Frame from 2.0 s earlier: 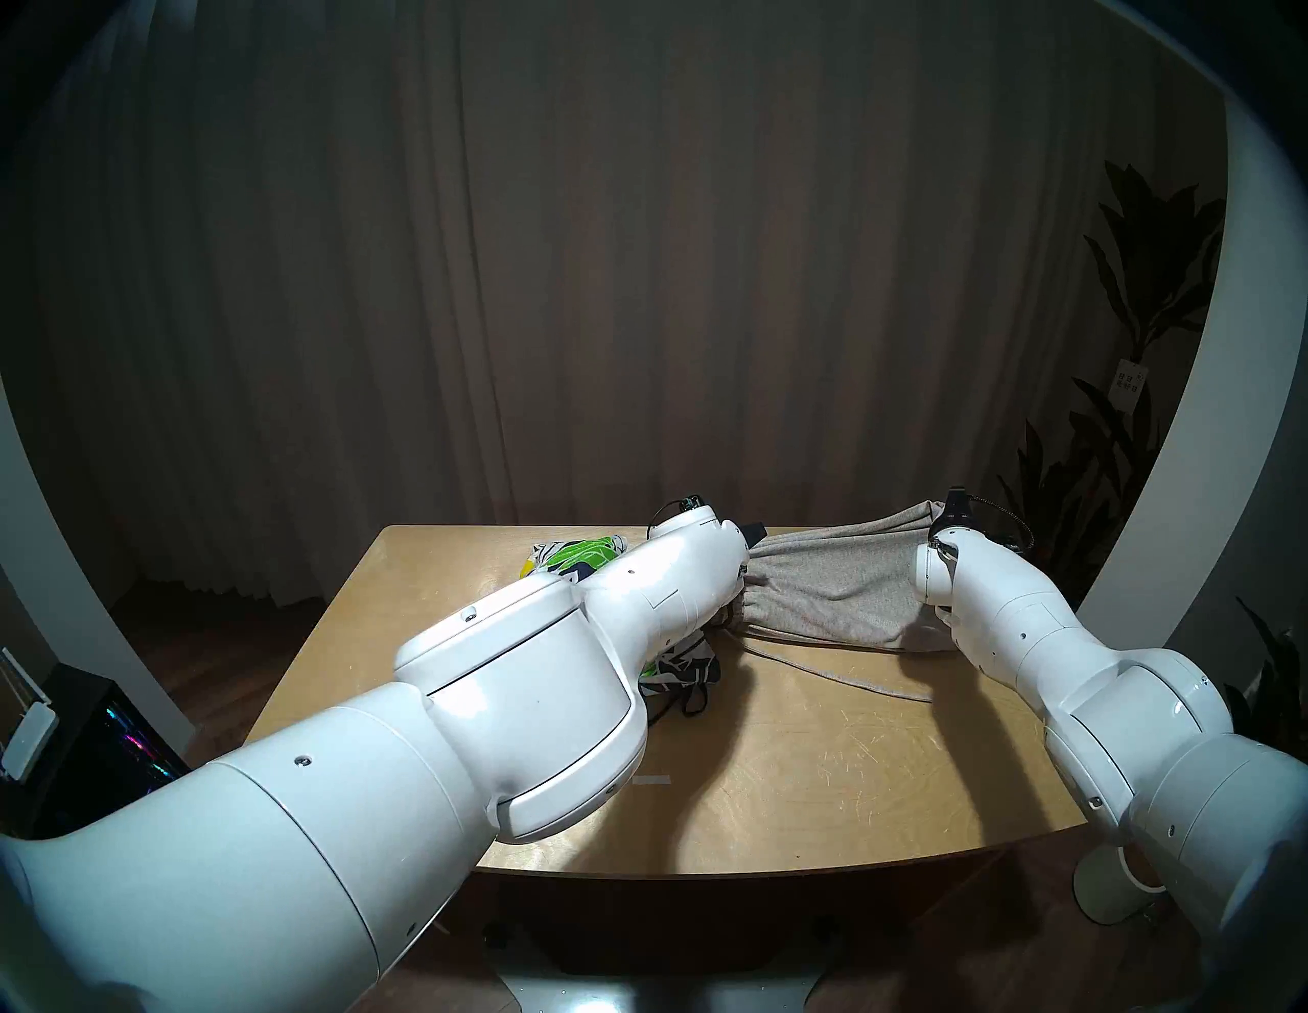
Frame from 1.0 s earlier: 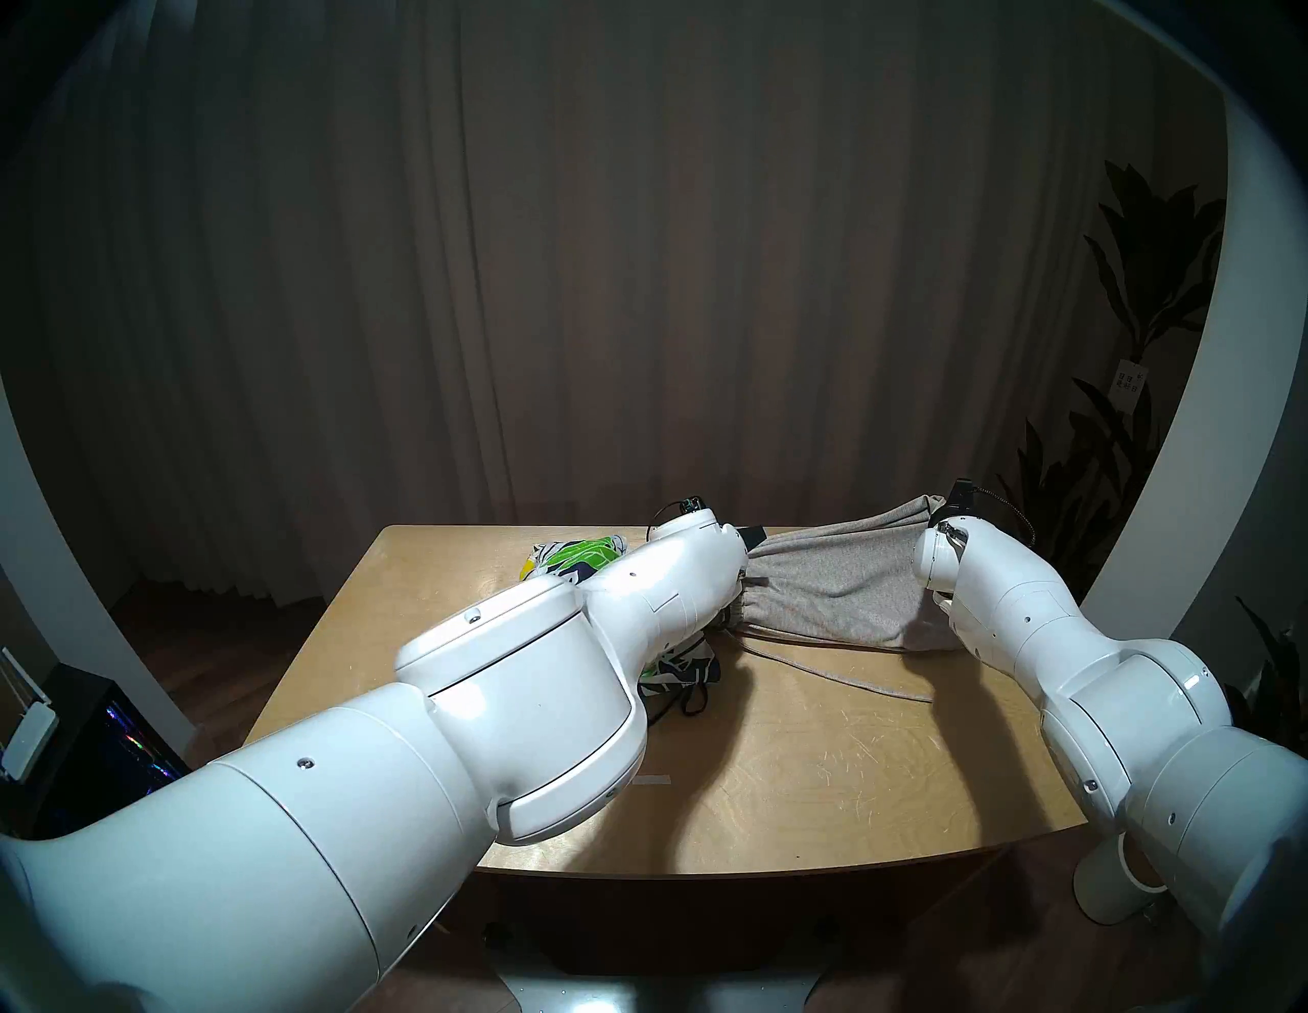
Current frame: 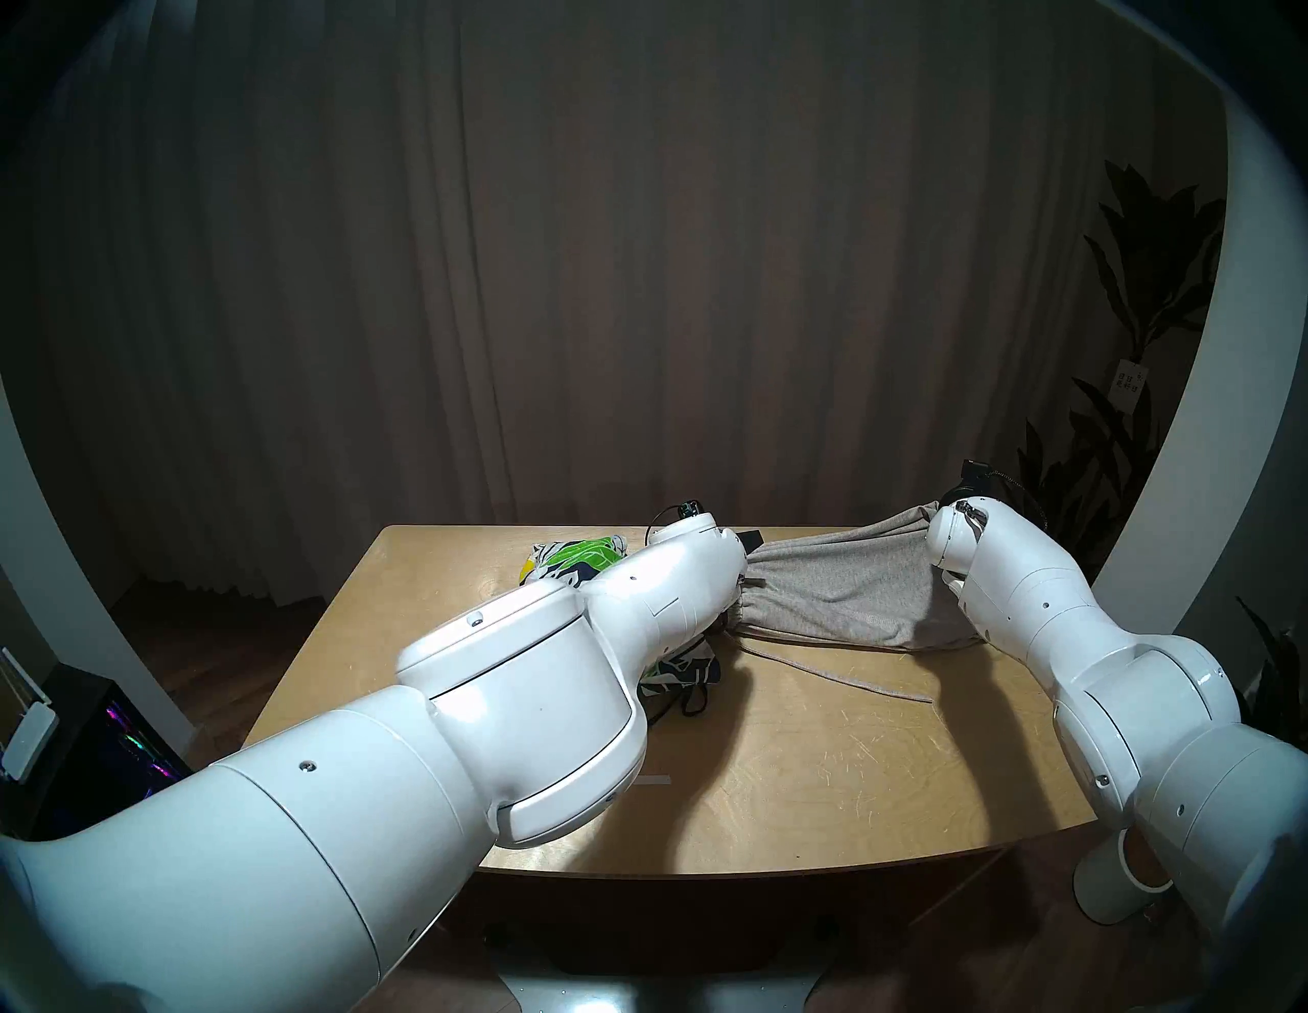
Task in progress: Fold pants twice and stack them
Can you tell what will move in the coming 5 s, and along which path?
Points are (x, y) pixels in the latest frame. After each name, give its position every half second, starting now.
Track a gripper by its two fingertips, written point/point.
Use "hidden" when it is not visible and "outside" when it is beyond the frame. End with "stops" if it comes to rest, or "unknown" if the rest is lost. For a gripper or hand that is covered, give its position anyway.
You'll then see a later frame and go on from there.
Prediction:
robot's left gripper: (723, 554)/(724, 553) (727, 554)/(729, 554) (731, 553)/(732, 553) (726, 553)/(746, 546) (719, 536)/(765, 518) (709, 513)/(753, 490) (668, 510)/(709, 484) (618, 513)/(656, 486) (581, 513)/(617, 485) (562, 510)/(597, 480) (558, 500)/(591, 469)
robot's right gripper: (953, 519)/(968, 474) (975, 533)/(987, 486) (982, 506)/(994, 459) (984, 488)/(997, 439) (983, 475)/(997, 425) (1005, 469)/(1020, 417) (1018, 507)/(1031, 456) (1013, 539)/(1021, 488) (999, 543)/(1006, 491) (994, 547)/(998, 493) (1005, 594)/(1006, 540)

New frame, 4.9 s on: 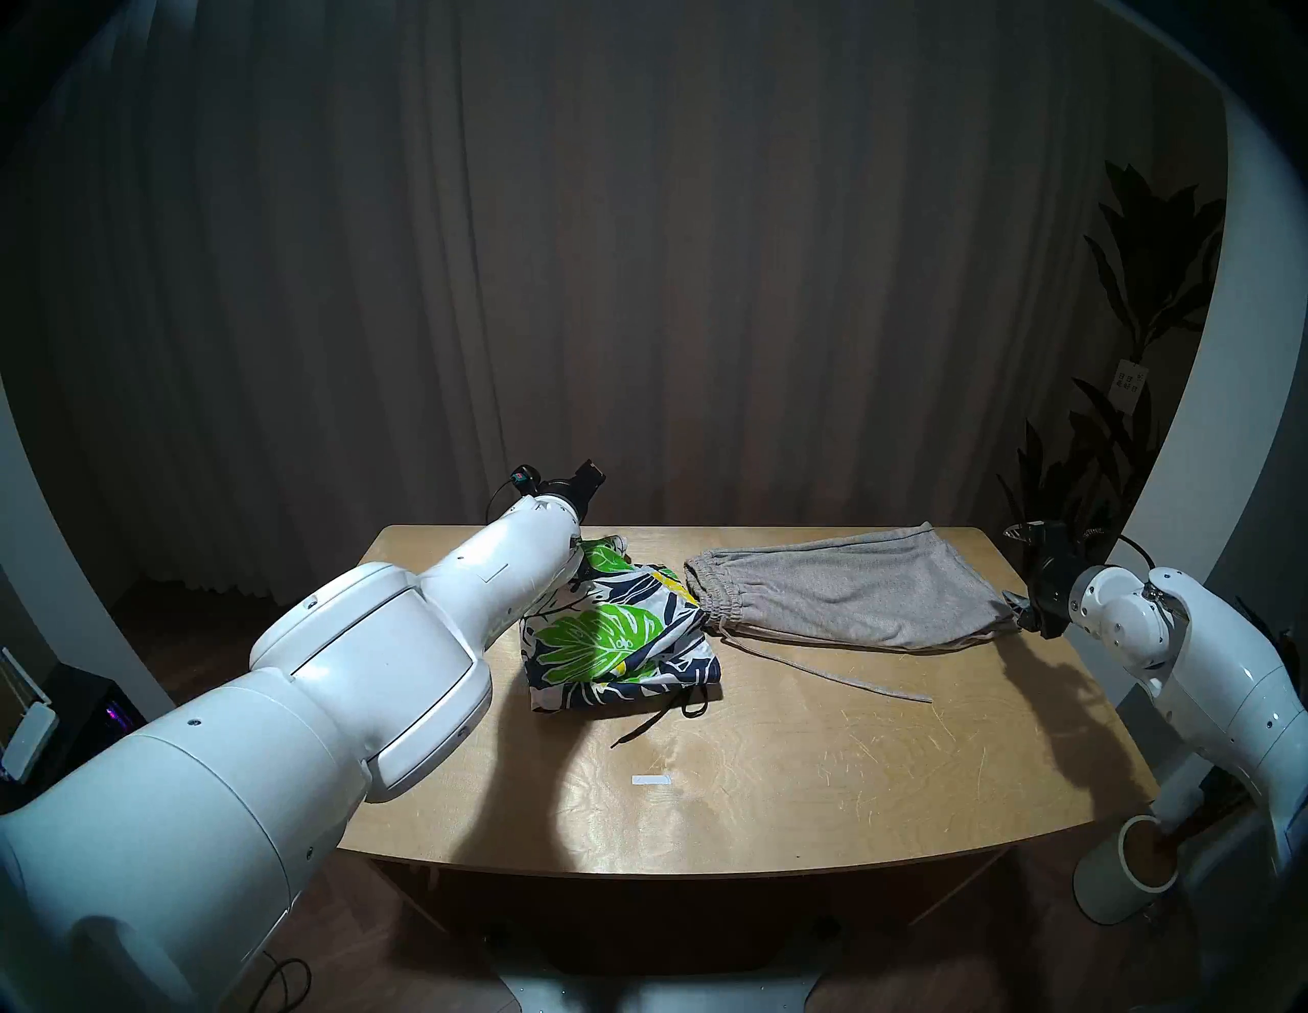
robot's left gripper: (560, 502)/(593, 472) (540, 496)/(571, 465) (515, 495)/(550, 470) (513, 495)/(552, 480) (504, 492)/(545, 487) (519, 486)/(560, 490) (534, 485)/(572, 499) (548, 490)/(583, 512) (565, 488)/(594, 518) (578, 490)/(602, 528) (576, 498)/(595, 543)
robot's right gripper: (1002, 583)/(1003, 529) (1011, 624)/(1012, 571) (1020, 645)/(1020, 591) (1024, 650)/(1026, 596) (1020, 655)/(1023, 601) (1018, 658)/(1022, 604) (1018, 662)/(1022, 608) (1008, 679)/(1012, 627) (1028, 655)/(1036, 605) (1032, 656)/(1040, 607) (1023, 650)/(1029, 603)

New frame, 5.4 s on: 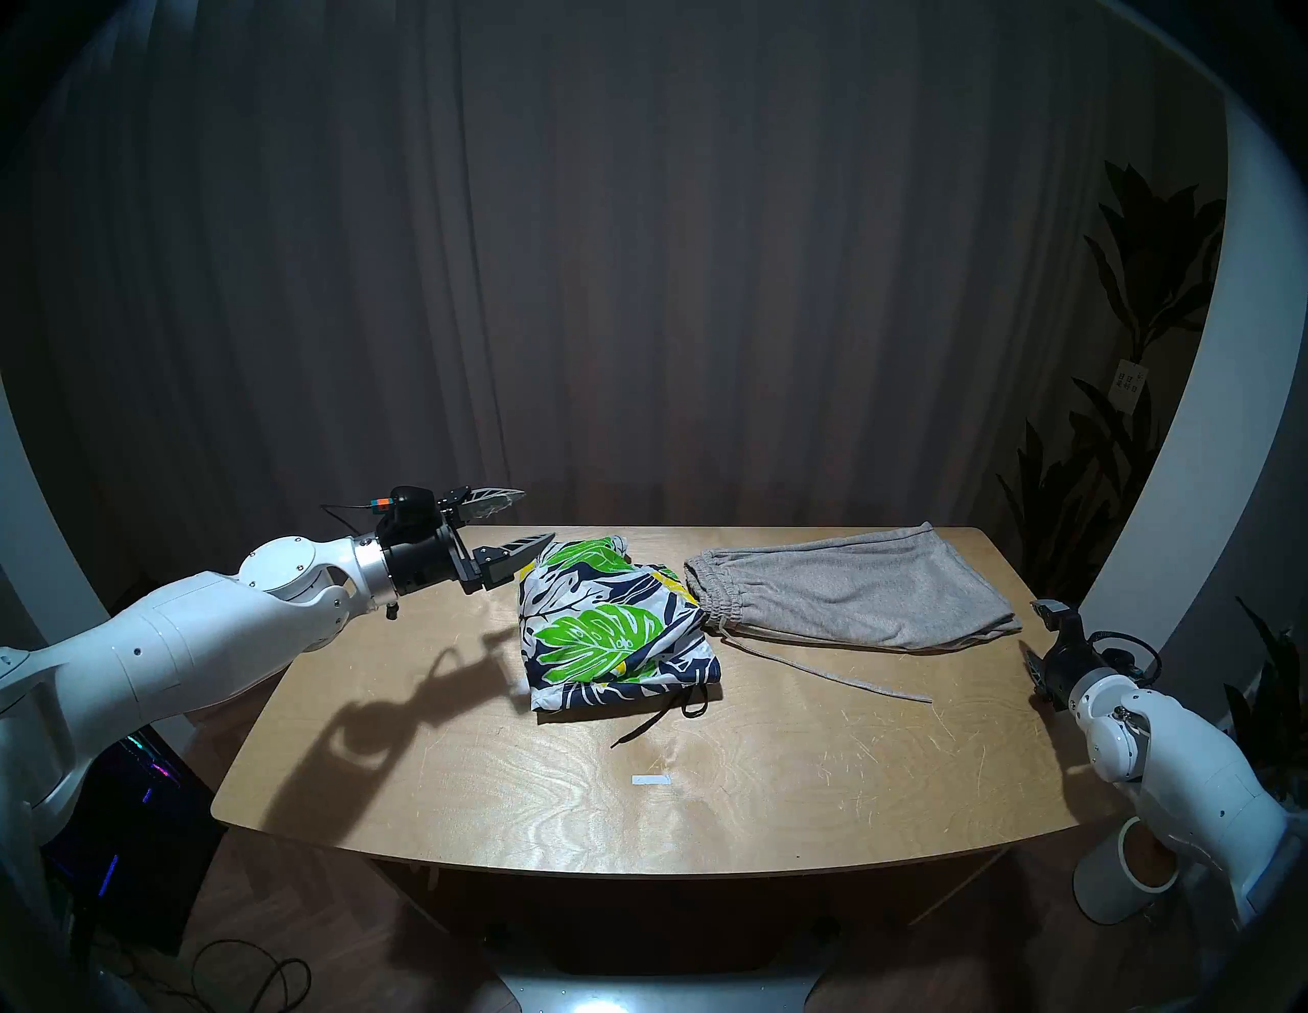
grey drawstring shorts: (854, 592) (854, 592) (854, 592) (854, 592) (854, 592) (854, 592) (853, 592) (850, 592) (843, 591) (834, 588) (824, 586)
robot's left gripper: (529, 498)/(555, 536) (482, 503)/(517, 524) (450, 511)/(493, 519) (418, 521)/(469, 521) (391, 523)/(448, 519) (380, 526)/(438, 521) (374, 532)/(433, 526) (370, 538)/(429, 531) (364, 542)/(421, 534) (351, 548)/(408, 537) (335, 560)/(392, 546)
robot's right gripper: (1028, 649)/(1031, 603) (1019, 641)/(1019, 595) (1008, 638)/(1003, 592) (1002, 638)/(996, 591) (992, 629)/(984, 585) (982, 619)/(971, 576) (971, 617)/(965, 596) (959, 599)/(958, 596) (952, 571)/(951, 569) (929, 543)/(928, 541) (888, 537)/(887, 535)

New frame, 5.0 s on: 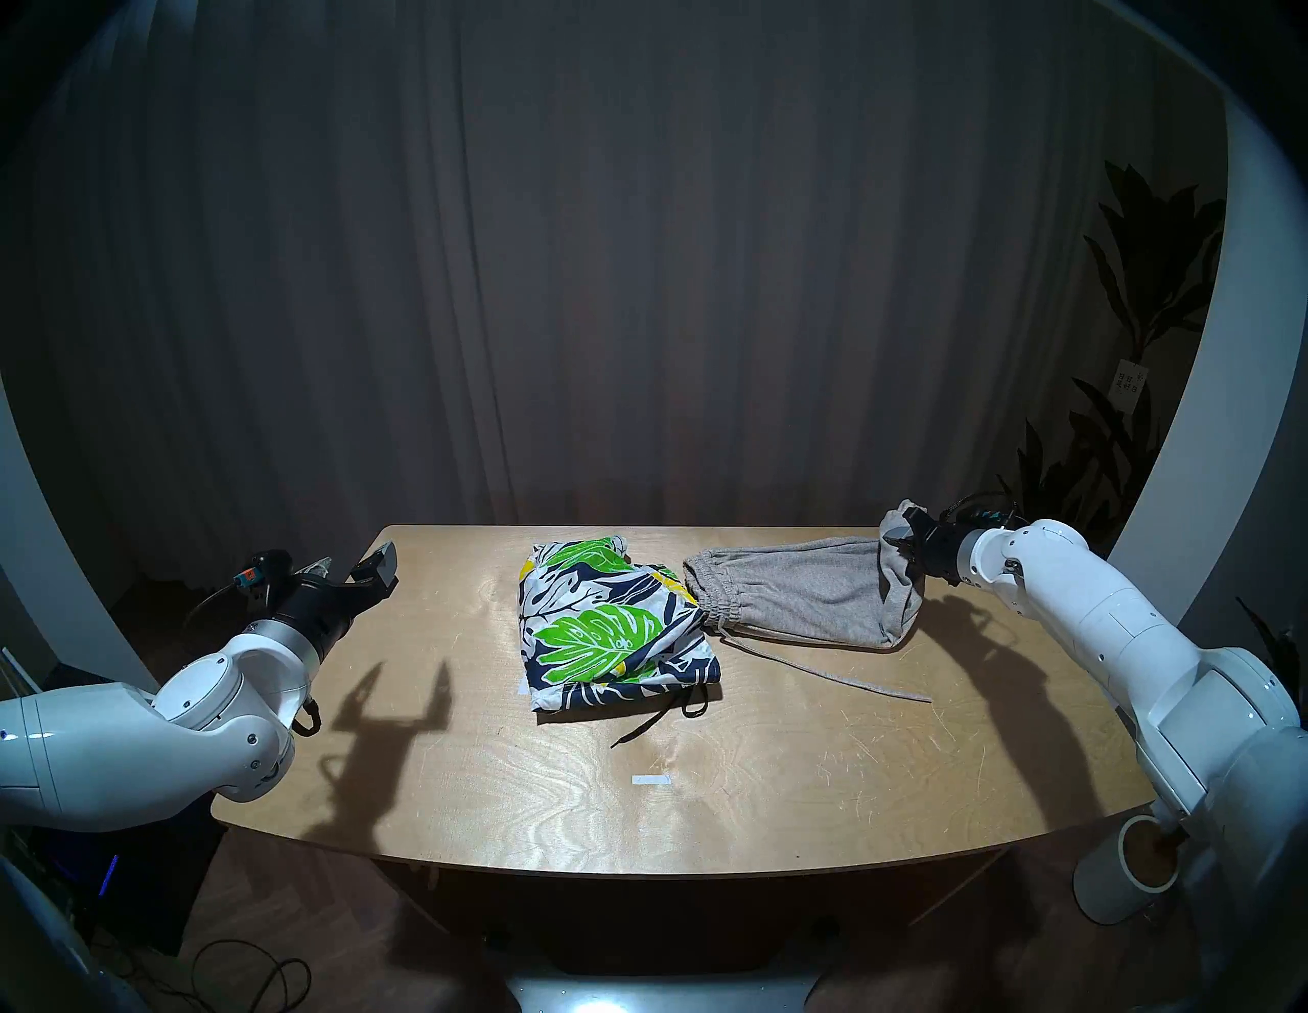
grey drawstring shorts: (824, 586) (813, 584) (803, 582) (789, 584) (773, 588) (756, 591) (745, 595) (733, 600) (721, 594) (699, 600) (689, 613)
leaf-print shorts: (615, 629) (615, 629) (615, 629) (615, 629) (599, 630) (583, 631) (569, 632) (549, 636) (531, 637) (501, 639) (501, 639)
robot's left gripper: (335, 560)/(392, 546) (321, 571)/(377, 553) (308, 584)/(363, 562) (294, 598)/(349, 572) (289, 605)/(344, 578) (288, 611)/(344, 584) stops
robot's right gripper: (888, 537)/(887, 535) (861, 536)/(860, 534) (823, 524)/(822, 523) (787, 535)/(786, 534) (765, 548)/(763, 547) (741, 545)/(740, 544) (737, 540)/(735, 539) (723, 556)/(721, 556) (721, 519)/(720, 518) (694, 524)/(693, 523) (658, 583)/(656, 583)

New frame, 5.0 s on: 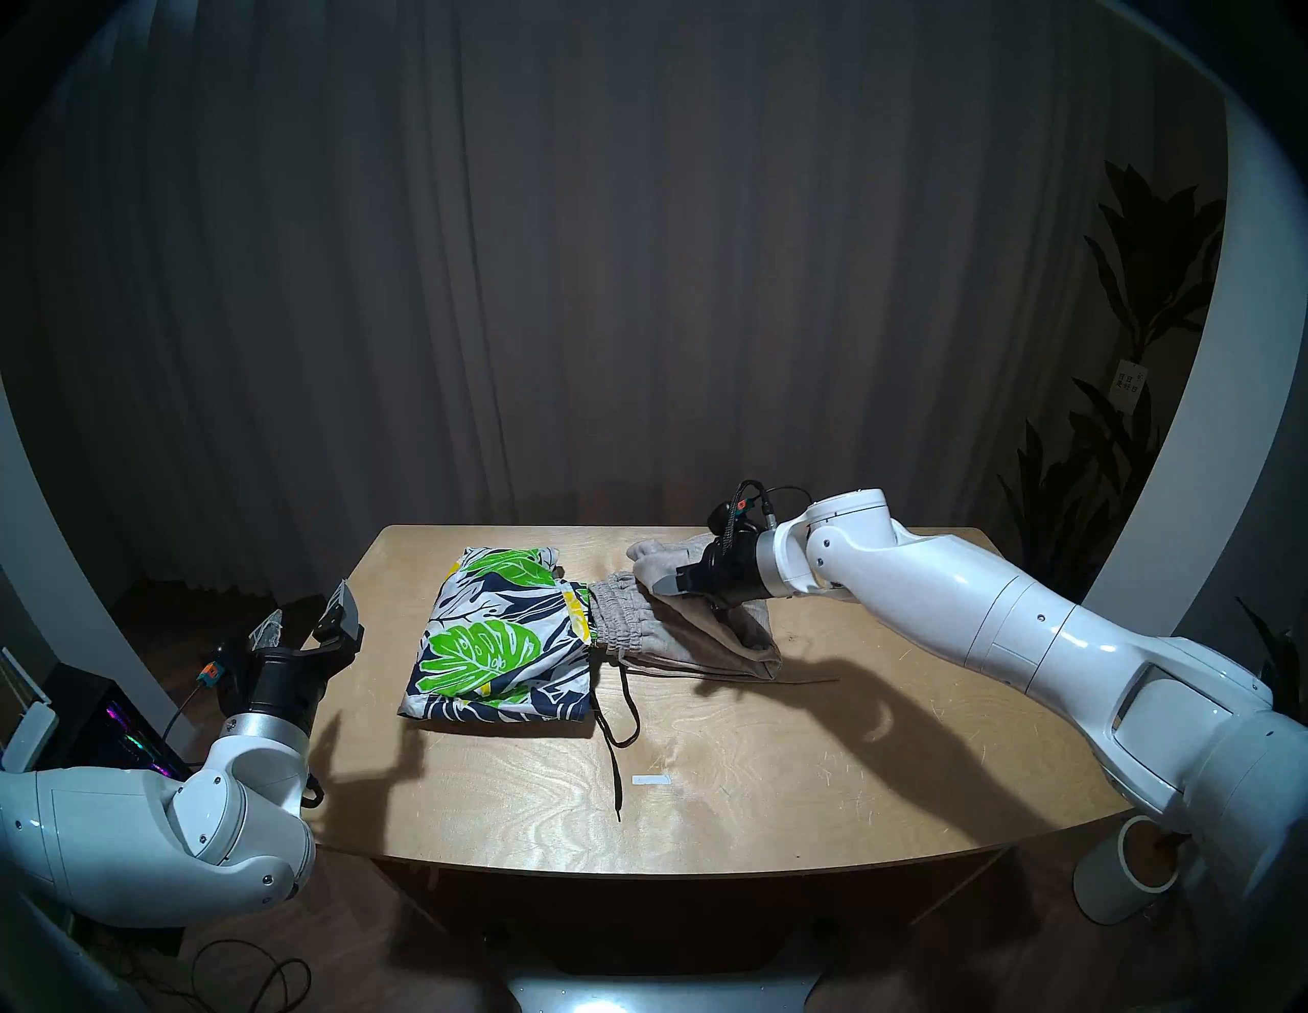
robot's left gripper: (283, 612)/(342, 588) (282, 620)/(341, 596) (278, 618)/(338, 594) (287, 610)/(347, 588) (293, 616)/(353, 593) (289, 617)/(350, 594) (288, 628)/(350, 606) (281, 631)/(342, 610) (284, 616)/(346, 595) (303, 588)/(364, 567) (330, 590)/(386, 564)
robot's right gripper: (658, 583)/(656, 583) (631, 627)/(630, 628) (622, 635)/(612, 639) (657, 639)/(622, 662) (661, 654)/(631, 681) (659, 648)/(633, 677) (642, 657)/(618, 690) (629, 679)/(609, 718) (631, 665)/(612, 700) (700, 653)/(682, 666) (729, 669)/(720, 661)

